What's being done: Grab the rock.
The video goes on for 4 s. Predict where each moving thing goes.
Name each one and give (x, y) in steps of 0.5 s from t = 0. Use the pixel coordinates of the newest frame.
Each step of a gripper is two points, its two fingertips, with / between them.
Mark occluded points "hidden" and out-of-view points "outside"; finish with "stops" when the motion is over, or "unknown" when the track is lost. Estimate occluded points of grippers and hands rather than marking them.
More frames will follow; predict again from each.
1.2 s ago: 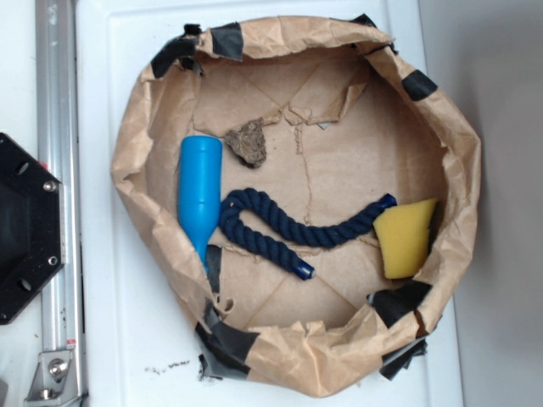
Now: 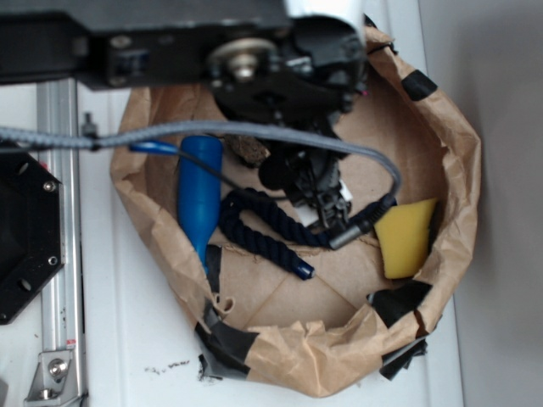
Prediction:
black robot gripper: (322, 220)/(283, 117) (271, 202)/(233, 112) (277, 187)/(238, 104) (284, 185)/(243, 103) (277, 197)/(239, 110) (277, 198)/(239, 112) (275, 205)/(239, 119) (271, 207)/(238, 121) (268, 208)/(238, 123)

